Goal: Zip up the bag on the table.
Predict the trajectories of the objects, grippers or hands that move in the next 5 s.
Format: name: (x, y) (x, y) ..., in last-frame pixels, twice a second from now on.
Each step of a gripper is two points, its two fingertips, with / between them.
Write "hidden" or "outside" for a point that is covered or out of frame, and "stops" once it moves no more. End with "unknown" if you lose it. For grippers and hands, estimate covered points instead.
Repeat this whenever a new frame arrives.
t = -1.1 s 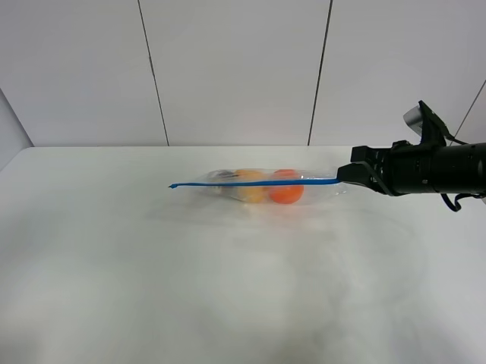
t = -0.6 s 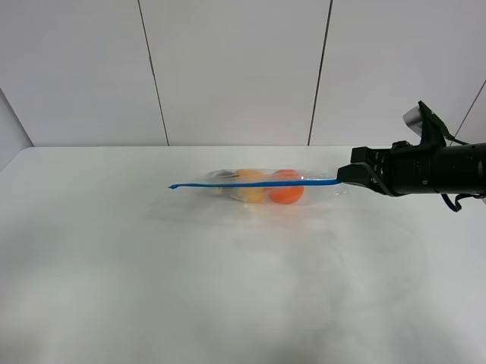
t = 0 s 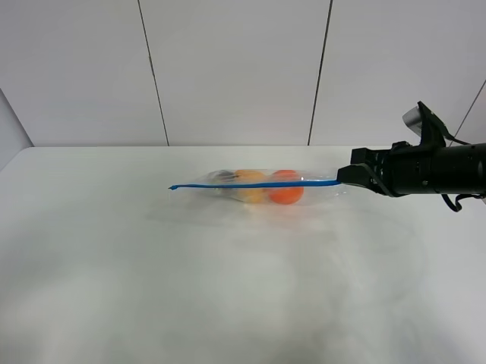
clear zip bag with blue zipper holding produce: (261, 187) (261, 187) (261, 187) (264, 187) (270, 186) (270, 187) (268, 207) (266, 227) (266, 234) stops
black robot gripper: (337, 179)/(339, 182) (337, 179)/(339, 182) (337, 179)/(339, 182) (332, 177)/(347, 184) (322, 173)/(355, 187) (324, 180)/(357, 190) (342, 178)/(370, 190) (361, 176)/(383, 190) (387, 183)/(405, 194) (410, 193)/(422, 204) (423, 201)/(427, 217)

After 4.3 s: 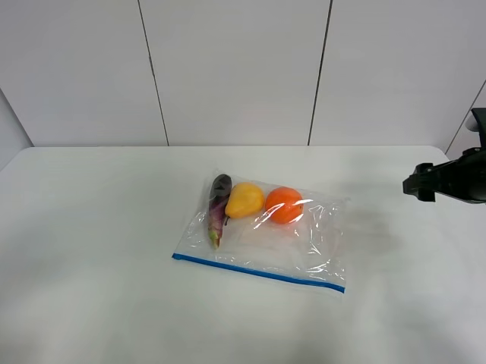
black robot gripper: (404, 190)/(420, 199) (417, 197)/(425, 212) (430, 205)/(430, 225) (458, 190)/(454, 205) (481, 178)/(477, 189) outside outside outside outside outside outside

